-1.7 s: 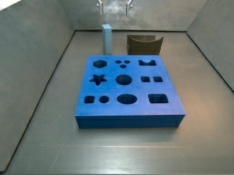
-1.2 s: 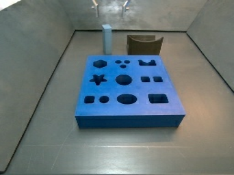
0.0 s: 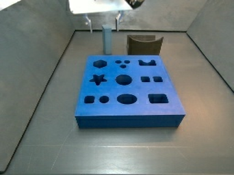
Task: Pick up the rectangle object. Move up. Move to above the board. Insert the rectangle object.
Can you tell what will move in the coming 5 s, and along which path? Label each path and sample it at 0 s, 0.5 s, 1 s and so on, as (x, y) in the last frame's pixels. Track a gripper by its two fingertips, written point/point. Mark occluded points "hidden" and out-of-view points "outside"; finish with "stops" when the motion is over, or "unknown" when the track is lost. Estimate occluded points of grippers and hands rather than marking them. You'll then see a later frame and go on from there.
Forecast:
gripper: (117, 31)/(94, 33) (117, 36)/(95, 39) (111, 39)/(101, 40) stops

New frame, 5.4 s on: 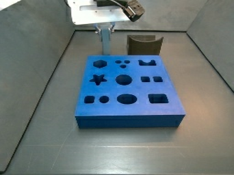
light blue rectangular peg: (106, 39) (104, 34) (102, 21) (100, 7) (99, 1) hidden hidden (116, 20) (124, 26) (132, 31) (135, 39)
gripper: (111, 40)/(101, 41) (110, 35)/(100, 36) (109, 21)/(97, 22) (108, 2)/(94, 3) outside outside outside (127, 23)/(109, 22) (128, 26)/(109, 25) (141, 34)/(120, 33) (152, 43)/(132, 40)

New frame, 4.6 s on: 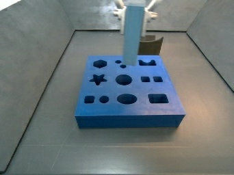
light blue rectangular peg: (133, 33) (135, 41) (137, 50) (137, 55) (137, 58) (137, 58) (137, 59) (145, 64) (154, 69) (163, 75) (164, 78)
gripper: (145, 36)/(124, 34) (152, 44)/(132, 40) (148, 54)/(131, 48) (145, 65)/(132, 58) (144, 66)/(133, 58) (141, 67)/(135, 57) (139, 67)/(137, 57) (149, 71)/(146, 61) (164, 72)/(159, 62) (168, 83)/(163, 72) (169, 85)/(163, 75)

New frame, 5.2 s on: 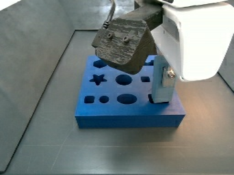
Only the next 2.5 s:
light blue rectangular peg: (164, 79) (163, 80) (155, 80) (156, 95) (156, 99) (156, 103)
blue board with shaped holes: (128, 90) (128, 90) (124, 89) (124, 94) (124, 96) (124, 97)
gripper: (168, 86)/(162, 75) (167, 87)/(161, 77) (159, 88)/(154, 78) (159, 104)/(155, 92) (161, 111)/(156, 98) (159, 112)/(155, 100)

